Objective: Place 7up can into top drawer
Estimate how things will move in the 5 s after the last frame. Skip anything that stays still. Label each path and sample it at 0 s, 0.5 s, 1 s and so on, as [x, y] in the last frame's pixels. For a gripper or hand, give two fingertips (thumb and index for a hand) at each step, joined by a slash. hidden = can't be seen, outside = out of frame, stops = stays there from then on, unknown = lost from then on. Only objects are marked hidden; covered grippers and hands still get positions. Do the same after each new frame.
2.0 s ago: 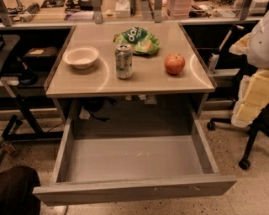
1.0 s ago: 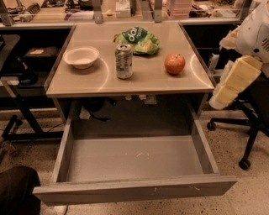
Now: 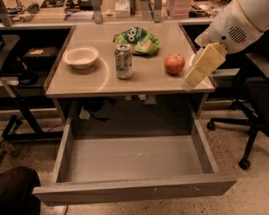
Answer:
robot gripper: [185, 88]/[186, 78] [171, 81]/[173, 71] [162, 75]/[165, 65] [155, 72]/[158, 62] [145, 68]/[148, 58] [134, 64]/[137, 53] [132, 66]/[135, 55] [120, 67]/[123, 56] [115, 69]/[118, 57] [111, 71]/[115, 59] [110, 70]/[114, 59]

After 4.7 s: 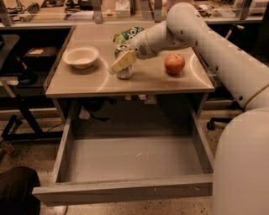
silver and green 7up can: [124, 61] [123, 62] [122, 62] [121, 63] [120, 64] [126, 70] [132, 80] [135, 88] [136, 99] [134, 115] [133, 127]
robot gripper: [110, 71]/[113, 59] [109, 70]/[114, 59] [109, 68]/[114, 58] [110, 67]/[115, 59] [112, 67]/[115, 60] [117, 73]/[121, 65] [121, 84]/[125, 75] [124, 92]/[128, 83] [124, 101]/[128, 93] [122, 118]/[126, 110] [120, 129]/[125, 122]

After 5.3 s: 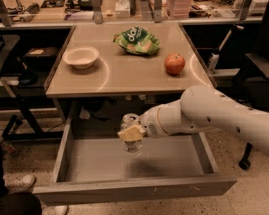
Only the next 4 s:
silver and green 7up can: [132, 133] [129, 140] [130, 142] [132, 139] [133, 137] [134, 137] stops
robot gripper: [119, 135]/[124, 127] [117, 141]/[122, 134] [118, 143]/[123, 136] [120, 139]/[127, 132] [122, 137]/[132, 131] [123, 137]/[135, 130] [124, 136]/[138, 130] [124, 137]/[139, 129] [124, 138]/[142, 129]
human hand: outside [0, 119]/[2, 125] [1, 115]/[4, 121] [2, 110]/[6, 119] [4, 110]/[8, 118] outside outside outside outside

